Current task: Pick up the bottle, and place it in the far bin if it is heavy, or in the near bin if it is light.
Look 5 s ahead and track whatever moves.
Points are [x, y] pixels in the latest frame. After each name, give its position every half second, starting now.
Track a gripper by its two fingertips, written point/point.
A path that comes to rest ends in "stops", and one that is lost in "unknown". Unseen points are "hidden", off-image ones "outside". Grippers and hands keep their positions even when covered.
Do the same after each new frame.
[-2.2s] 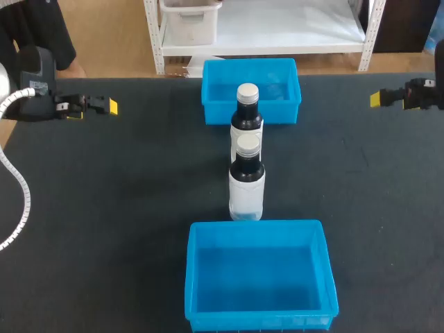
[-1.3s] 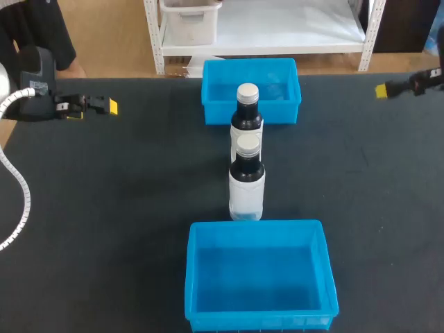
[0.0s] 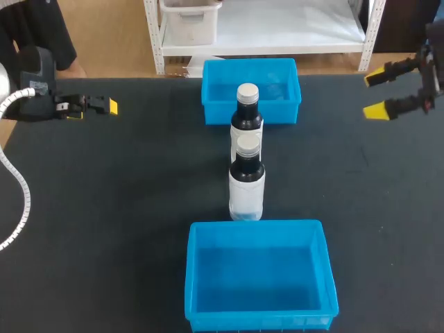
dark bottle with white label and silver cap: [247, 180] [247, 180] [247, 180] [247, 180] [247, 180] [247, 180] [247, 180] [247, 180] [247, 179] [249, 176] [260, 165]
robot's right gripper: [365, 113]/[366, 84] [317, 145]/[318, 114] [282, 162]/[281, 132] [264, 171]/[261, 141] [248, 176]/[246, 145] [242, 176]/[240, 147] [242, 176]/[239, 147] [239, 176]/[236, 147] [239, 171]/[237, 153] [239, 167]/[238, 152] [248, 151]/[247, 137]

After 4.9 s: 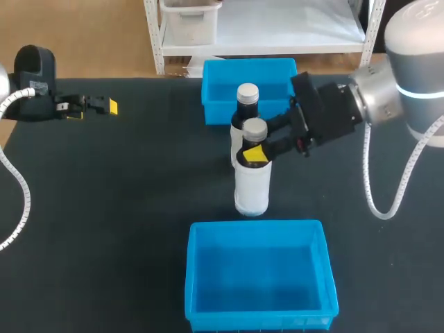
dark bottle with white label and silver cap: [253, 169] [287, 148] [332, 127] [351, 95] [364, 60] [326, 53] [289, 45] [260, 44] [245, 53] [233, 61] [229, 66]
robot's right gripper: [244, 156]/[243, 141] [277, 135]/[277, 121] [324, 113]/[326, 100] [359, 79]/[364, 68] [358, 41]/[364, 31] [322, 15]/[326, 5] [277, 14]/[278, 4] [253, 26]/[254, 17] [236, 37]/[238, 27] [224, 47]/[227, 37] [220, 52]/[222, 41]

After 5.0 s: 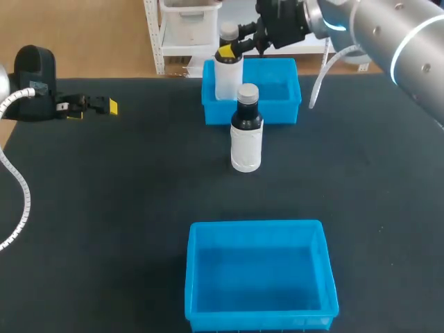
robot's right gripper: [220, 52]/[222, 41] [219, 55]/[222, 43] [228, 53]/[234, 32] [274, 43]/[277, 25] [319, 49]/[316, 35] [320, 84]/[308, 68] [293, 108]/[286, 87] [264, 111]/[266, 86] [248, 119]/[249, 94] [240, 120]/[240, 97] [240, 113]/[240, 102]

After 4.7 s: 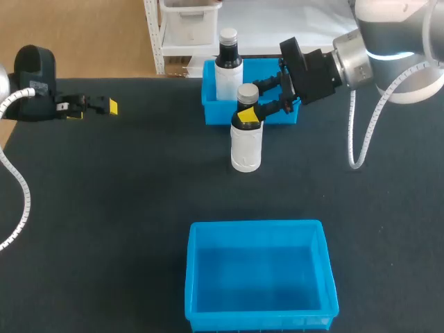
dark bottle with white label and silver cap: [247, 129] [250, 126] [285, 112] [298, 123] [310, 134] [310, 157] [266, 210] [236, 240] [224, 248] [220, 245] [220, 243]
robot's right gripper: [240, 117]/[240, 99] [243, 110]/[243, 99] [278, 96]/[279, 85] [326, 89]/[328, 77] [345, 87]/[345, 72] [303, 140]/[301, 121] [257, 206]/[251, 183] [227, 231]/[219, 209] [215, 241]/[207, 221] [217, 239]/[207, 216] [240, 232]/[224, 194]

